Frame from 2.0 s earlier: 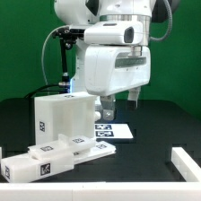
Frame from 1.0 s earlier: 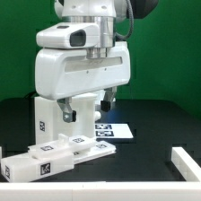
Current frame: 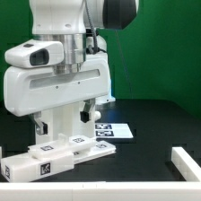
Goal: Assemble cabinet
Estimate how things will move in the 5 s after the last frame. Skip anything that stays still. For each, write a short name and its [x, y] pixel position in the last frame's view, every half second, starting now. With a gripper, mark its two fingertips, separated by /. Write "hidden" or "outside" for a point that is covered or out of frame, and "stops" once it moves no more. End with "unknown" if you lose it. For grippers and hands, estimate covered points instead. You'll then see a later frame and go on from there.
white cabinet door with handle: [62, 147] [62, 147] [54, 148] [57, 146] [79, 138] [101, 131] [114, 126] [128, 123] [139, 122] [147, 125] [142, 131]
gripper: [44, 132]/[81, 122] [32, 148]/[70, 137] [39, 146]/[63, 139] [52, 142]/[55, 141] [97, 122]/[100, 121] [106, 122]/[107, 121] [120, 118]/[121, 118] [141, 113]/[142, 112] [146, 114]/[147, 114] [153, 116]/[154, 115] [149, 125]/[149, 124]

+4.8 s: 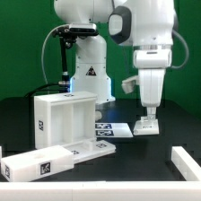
white cabinet door with handle: [147, 127] [136, 137] [137, 139] stops
gripper: [152, 121]/[152, 120] [141, 130]/[141, 130] [142, 128]/[143, 123] [142, 117]/[147, 111] [137, 113]/[154, 109] [136, 114]/[153, 110] [111, 124]/[138, 119] [104, 126]/[133, 121] [95, 129]/[127, 127] [75, 140]/[109, 136] [69, 148]/[103, 143]

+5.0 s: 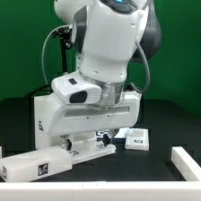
white cabinet door with handle: [87, 151] [87, 151] [87, 151] [87, 151] [87, 151] [87, 151] [87, 151] [88, 151] [95, 147] [112, 139] [140, 125]
gripper: [69, 148]/[103, 143] [75, 148]/[99, 145] [86, 147]/[88, 146] [90, 143]/[90, 143] [81, 145]/[101, 141] [72, 149]/[105, 144] [73, 149]/[104, 144] [84, 147]/[94, 146] [99, 139]/[102, 138] [114, 133]/[116, 132] [143, 118]/[145, 117]

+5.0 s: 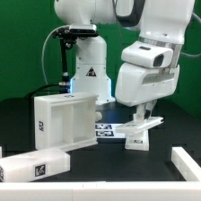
white cabinet door with handle: [140, 125] [152, 126] [166, 126] [173, 136] [168, 140] [161, 142] stops
gripper: [143, 118]/[145, 117] [157, 118]/[158, 118] [168, 118]/[168, 117] [175, 130]/[175, 129] [163, 133]/[163, 132] [161, 133]/[160, 127] [153, 119]/[153, 112] [143, 118]/[147, 111] [132, 112]/[138, 106] [104, 113]/[122, 106] [99, 113]/[127, 109]

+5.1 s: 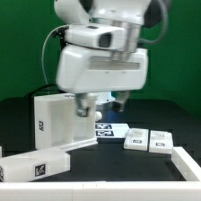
white cabinet body with shelf: [66, 121] [66, 121] [66, 121] [66, 121] [66, 121] [66, 121] [66, 121] [66, 121] [66, 119] [67, 116] [72, 101]
gripper: [86, 115]/[115, 111] [67, 115]/[97, 111] [30, 131]/[62, 124] [36, 133]/[70, 127] [40, 133]/[74, 125] [27, 132]/[63, 128] [23, 130]/[59, 127] [23, 132]/[58, 129] [34, 132]/[48, 130] [40, 130]/[44, 130] [49, 107]/[53, 107]

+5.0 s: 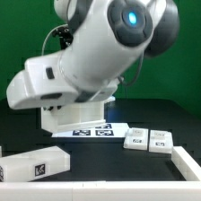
white cabinet body with shelf: [72, 101] [75, 105] [84, 100] [95, 111] [95, 116] [101, 128] [105, 142] [114, 151] [123, 156] [128, 159] [129, 160]
gripper: [49, 107]/[53, 107] [54, 106]/[58, 106] [55, 96]/[59, 96] [65, 103]/[70, 103] [66, 109]/[71, 109] [79, 121]/[84, 121] [80, 138]/[85, 138] [90, 150]/[95, 150] [98, 156]/[102, 156] [93, 158]/[107, 157] [86, 158]/[124, 153]

